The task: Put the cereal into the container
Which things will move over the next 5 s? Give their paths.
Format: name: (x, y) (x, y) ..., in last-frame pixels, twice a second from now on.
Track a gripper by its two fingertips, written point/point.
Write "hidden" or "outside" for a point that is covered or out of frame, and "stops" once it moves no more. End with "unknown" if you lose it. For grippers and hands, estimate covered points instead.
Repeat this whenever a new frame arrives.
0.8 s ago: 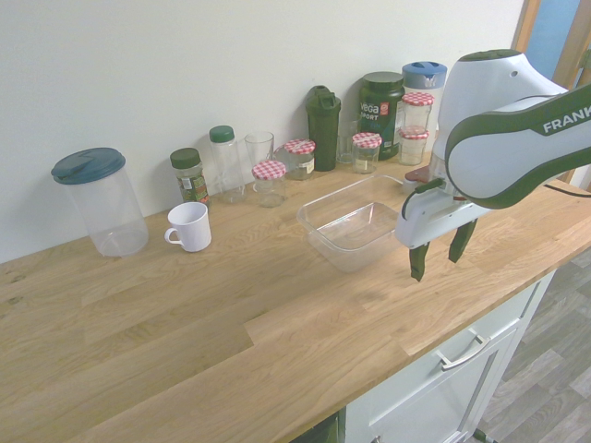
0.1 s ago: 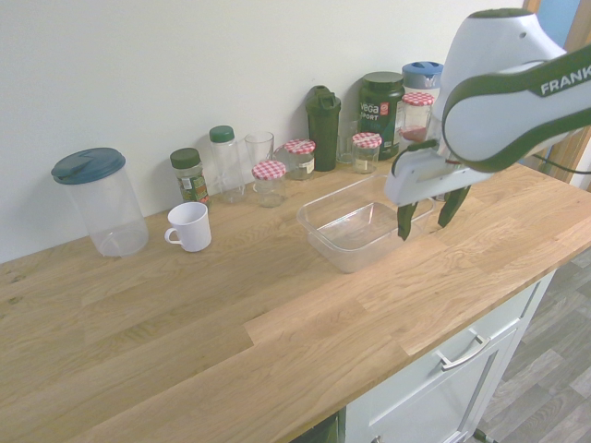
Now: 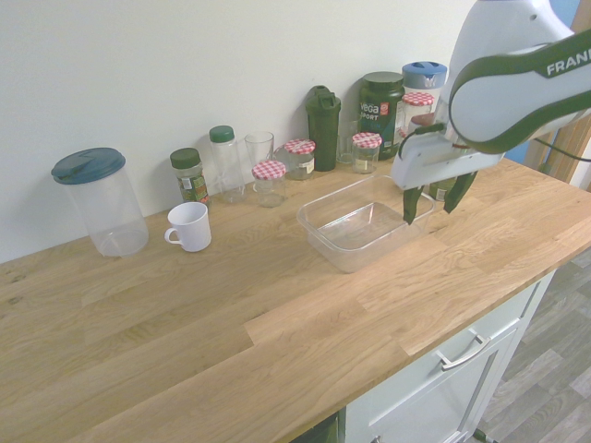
green cereal cup: (448, 179) (448, 179) (448, 179) (448, 179) (448, 179) (446, 178) (443, 172) (438, 161) (399, 143) (379, 175) (360, 207)
robot gripper: (409, 223)/(447, 212) (436, 201)/(474, 194) (458, 184)/(495, 180) (445, 194)/(481, 191) (434, 195)/(468, 192) (428, 189)/(461, 188) (425, 181)/(457, 180) (421, 169)/(452, 168) (378, 152)/(415, 147) (360, 184)/(396, 177) (341, 217)/(377, 208)

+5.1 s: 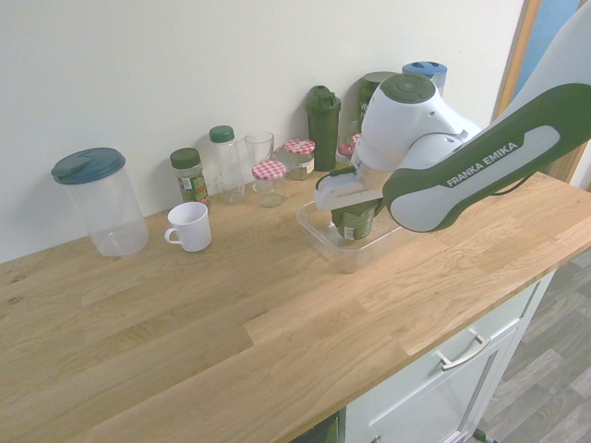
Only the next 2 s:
robot gripper: (336, 225)/(372, 216) (333, 227)/(368, 218) (334, 230)/(370, 221) (341, 233)/(379, 223) (355, 236)/(392, 225)

